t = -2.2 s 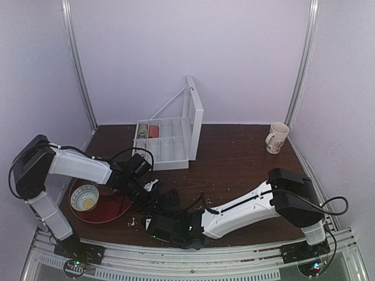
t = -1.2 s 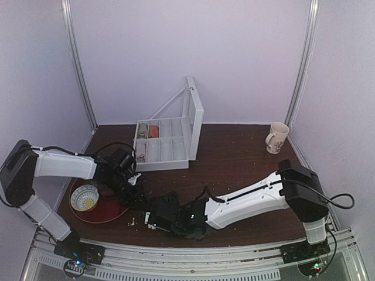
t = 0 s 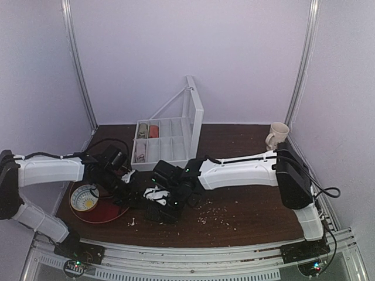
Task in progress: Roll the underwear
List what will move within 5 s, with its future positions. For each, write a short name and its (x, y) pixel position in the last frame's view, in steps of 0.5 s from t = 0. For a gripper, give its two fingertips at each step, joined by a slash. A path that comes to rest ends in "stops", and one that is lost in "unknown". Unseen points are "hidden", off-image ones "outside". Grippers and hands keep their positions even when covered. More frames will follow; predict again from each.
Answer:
black striped underwear: (158, 208) (155, 208) (153, 207) (151, 207) (150, 206) (150, 206) (151, 206) (151, 207) (151, 207) stops
left gripper: (132, 209)/(141, 205) (130, 211)/(140, 207) (129, 211)/(138, 206) (128, 210)/(136, 205) (130, 211)/(139, 205) (134, 211)/(143, 205) (138, 211)/(146, 206) (140, 213)/(147, 208) stops
right gripper: (166, 217)/(159, 212) (163, 218)/(157, 212) (160, 217)/(155, 212) (158, 215)/(153, 211) (157, 214)/(152, 209) (159, 212)/(153, 207) (161, 210)/(156, 205) (163, 208)/(159, 204) (163, 211)/(158, 206) (163, 219)/(158, 212) (171, 221)/(166, 213)

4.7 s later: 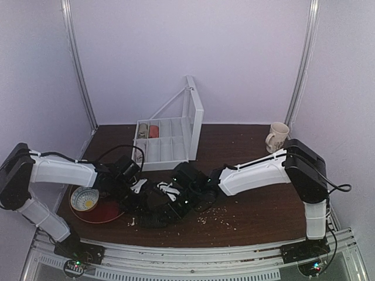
left gripper: (141, 214)/(148, 210) (141, 214)/(148, 210) (141, 214)/(148, 210) (141, 214)/(148, 210) (140, 214)/(148, 210) (134, 212)/(143, 208) (127, 212)/(135, 207) (123, 221)/(132, 213) (124, 227)/(134, 216) (128, 226)/(139, 212) (133, 222)/(140, 207)
right gripper: (165, 221)/(161, 214) (174, 221)/(168, 212) (173, 229)/(167, 221) (170, 232)/(166, 224) (168, 235)/(165, 227) (164, 233)/(161, 225) (161, 226)/(156, 218) (158, 223)/(153, 216) stops

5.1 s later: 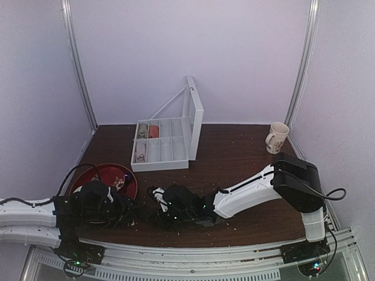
black striped underwear: (149, 214) (149, 214) (149, 214) (149, 214) (150, 215) (151, 215) (152, 218) (148, 214) (147, 196) (150, 166) (156, 141)
left gripper: (134, 220)/(141, 206) (140, 221)/(145, 207) (143, 221)/(148, 208) (146, 221)/(151, 209) (147, 221)/(152, 210) (147, 221)/(152, 211) (147, 220)/(150, 212) (145, 215)/(148, 209) (144, 197)/(146, 190) (146, 167)/(149, 161) (153, 141)/(154, 135)
right gripper: (156, 225)/(152, 218) (157, 226)/(152, 218) (157, 226)/(152, 218) (157, 226)/(152, 218) (158, 226)/(153, 218) (160, 227)/(155, 219) (170, 229)/(166, 222) (181, 223)/(177, 219) (181, 220)/(177, 216) (182, 213)/(178, 209) (191, 208)/(188, 204)

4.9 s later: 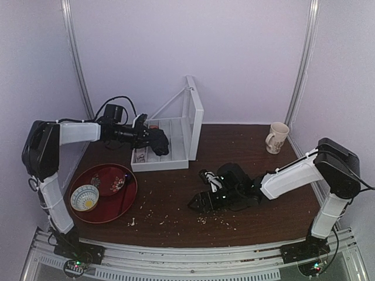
black striped underwear: (156, 141) (154, 139) (154, 148) (151, 151) stops
left gripper: (154, 141)/(155, 135) (151, 139)/(152, 133) (149, 149)/(152, 144) (147, 152)/(151, 147) (149, 153)/(153, 149) (150, 154)/(154, 151) (150, 155)/(154, 151) (149, 156)/(155, 152) (148, 156)/(156, 153) (145, 154)/(155, 151) (145, 154)/(155, 150)

